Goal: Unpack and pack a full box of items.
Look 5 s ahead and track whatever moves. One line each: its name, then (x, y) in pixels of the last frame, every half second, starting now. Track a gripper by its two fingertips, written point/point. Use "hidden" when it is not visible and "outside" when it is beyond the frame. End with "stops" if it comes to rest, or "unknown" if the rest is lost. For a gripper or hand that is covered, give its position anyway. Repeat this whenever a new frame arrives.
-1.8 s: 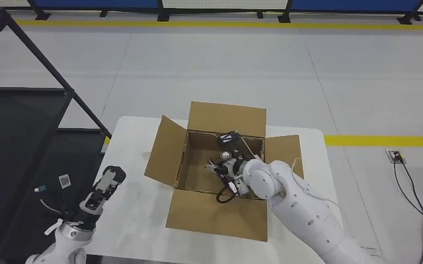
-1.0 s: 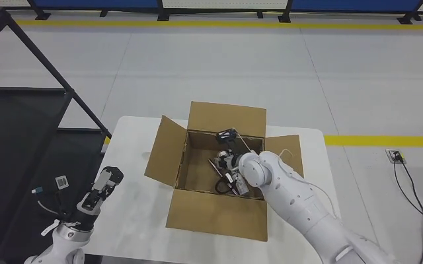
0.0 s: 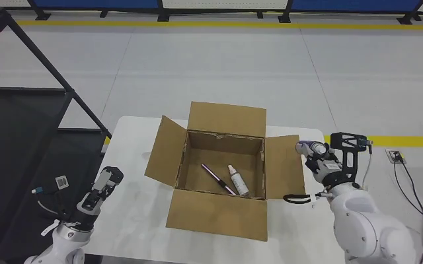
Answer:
spray can with dark collar: (311, 148) (324, 182) (323, 184) stops
small white spray bottle: (239, 181) (239, 181) (239, 181) (239, 181) (239, 181) (239, 181) (239, 181) (239, 181) (235, 175) (228, 167) (233, 163)
robot's right gripper: (305, 145)/(317, 146) (322, 177)/(332, 180) (316, 180)/(329, 185) (315, 167)/(352, 180) (247, 163)/(284, 146) (208, 178)/(237, 161) (218, 179)/(248, 167) (223, 177)/(247, 169) (227, 169)/(234, 167) (216, 158)/(223, 155) (227, 152)/(236, 149)

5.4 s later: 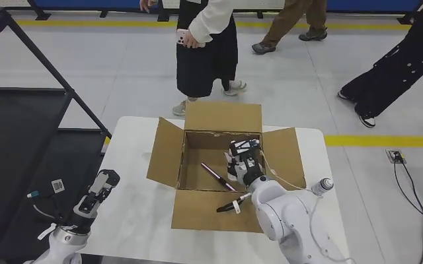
small white spray bottle: (233, 163) (319, 176) (351, 204) (343, 211) (335, 211) (329, 210) (322, 208) stops
robot's right gripper: (226, 152)/(235, 149) (313, 154)/(324, 153) (359, 201)/(369, 204) (351, 201)/(361, 204) (335, 208)/(345, 211) (328, 201)/(338, 204) (320, 199)/(337, 204) (327, 201)/(372, 215) (258, 191)/(314, 179) (241, 185)/(293, 171) (192, 168)/(234, 139)

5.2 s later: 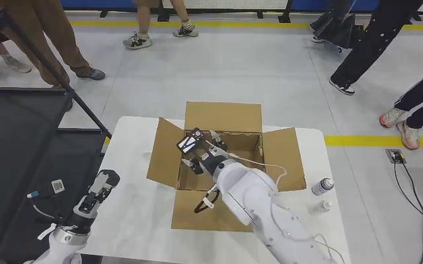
metallic pink rod with black band: hidden (219, 178) (219, 178) (219, 178) hidden (219, 179) (219, 179) (219, 179) (217, 171) (213, 158) (233, 151)
robot's right gripper: (182, 162)/(216, 132) (201, 178)/(229, 153) (205, 178)/(232, 154) (208, 192)/(232, 167) (202, 195)/(227, 170) (210, 193)/(232, 168) (214, 187)/(223, 176) (218, 187)/(224, 180) (215, 176)/(215, 175) (208, 162)/(209, 161) (234, 148)/(235, 148)

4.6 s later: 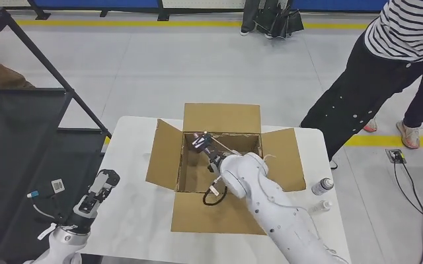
metallic pink rod with black band: (212, 155) (239, 150) (269, 163) (299, 176) (319, 191) (299, 209) (292, 210) stops
robot's right gripper: (212, 158)/(213, 158) (237, 153)/(238, 153) (240, 149)/(241, 149) (321, 160)/(321, 160) (312, 191)/(313, 191) (298, 205)/(298, 205) (291, 206)/(291, 206) (290, 208)/(290, 208) (281, 207)/(299, 210) (269, 192)/(292, 197) (257, 190)/(273, 191)

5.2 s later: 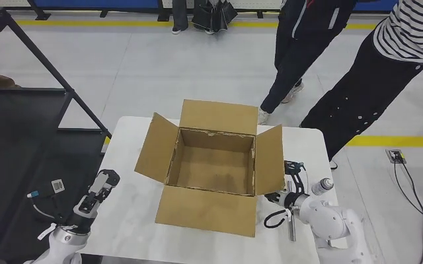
metallic pink rod with black band: (291, 211) (291, 211) (291, 211) (291, 211) (291, 211) (291, 211) (291, 211) (291, 211) (292, 210) (288, 206) (263, 185)
robot's right gripper: (253, 186)/(271, 187) (253, 179)/(279, 181) (283, 181)/(316, 185) (293, 187)/(325, 189) (281, 216)/(316, 204) (275, 209)/(309, 202) (285, 209)/(302, 206) (284, 210)/(299, 208) (285, 210)/(295, 209) (294, 204)/(295, 204) (316, 170)/(317, 170)

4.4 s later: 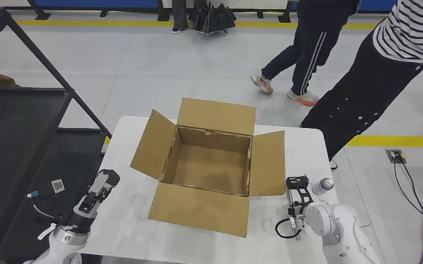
metallic pink rod with black band: (293, 210) (268, 189) (243, 168) (217, 147) (211, 153) (207, 160) (212, 165) (215, 169) (214, 171) stops
robot's right gripper: (291, 208)/(292, 208) (318, 177)/(319, 177) (260, 153)/(261, 152) (217, 149)/(218, 148) (213, 152)/(214, 151) (205, 161)/(205, 160) (211, 168)/(212, 167) (215, 170)/(216, 170) (213, 176)/(217, 173) (196, 171)/(222, 154) (194, 171)/(222, 153)

